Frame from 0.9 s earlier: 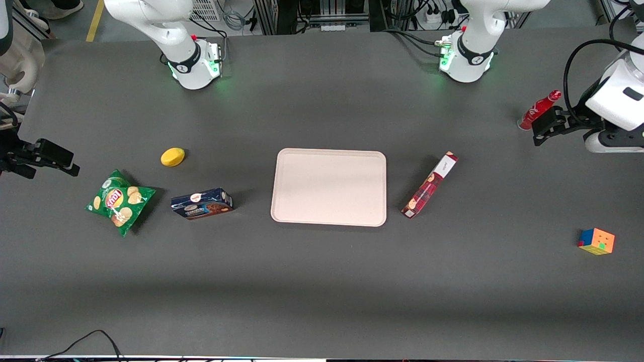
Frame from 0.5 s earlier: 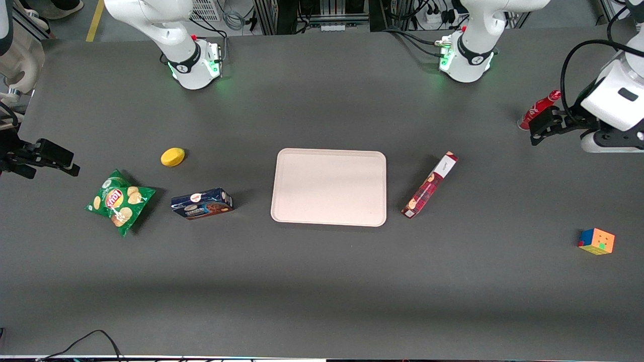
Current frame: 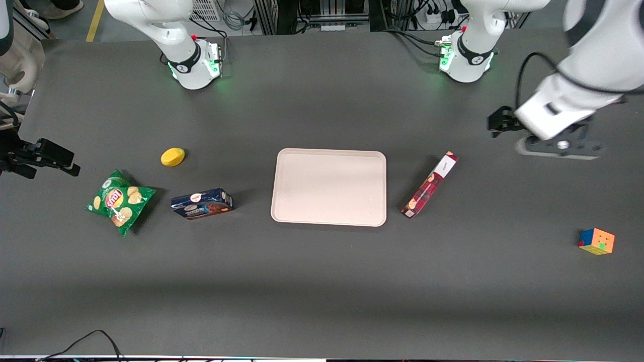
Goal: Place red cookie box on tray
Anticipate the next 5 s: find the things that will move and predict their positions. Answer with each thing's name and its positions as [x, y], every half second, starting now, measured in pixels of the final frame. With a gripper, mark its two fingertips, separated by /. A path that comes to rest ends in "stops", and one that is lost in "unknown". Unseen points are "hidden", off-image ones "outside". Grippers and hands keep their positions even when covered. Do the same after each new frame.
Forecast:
red cookie box: [430, 185] [430, 185] [430, 185] [430, 185] [430, 185] [430, 186] [431, 180] [420, 169] [373, 169] [369, 182] [370, 183]
gripper: [492, 134]/[534, 137] [427, 146]/[458, 155] [425, 166]/[452, 178] [416, 178]/[441, 190] [416, 181]/[439, 192] [426, 188]/[432, 190] [435, 184]/[441, 187] [419, 175]/[426, 176] [366, 172]/[373, 173] [368, 183]/[374, 183] [367, 184]/[373, 184]

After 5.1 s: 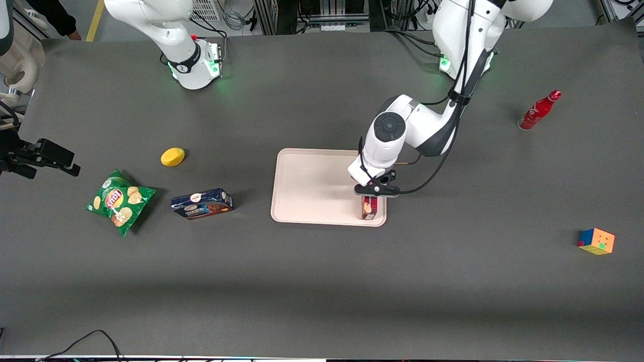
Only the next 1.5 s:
gripper: [367, 184]/[373, 185] [362, 184]/[379, 185] [363, 187]/[391, 188] [430, 192]/[465, 193]

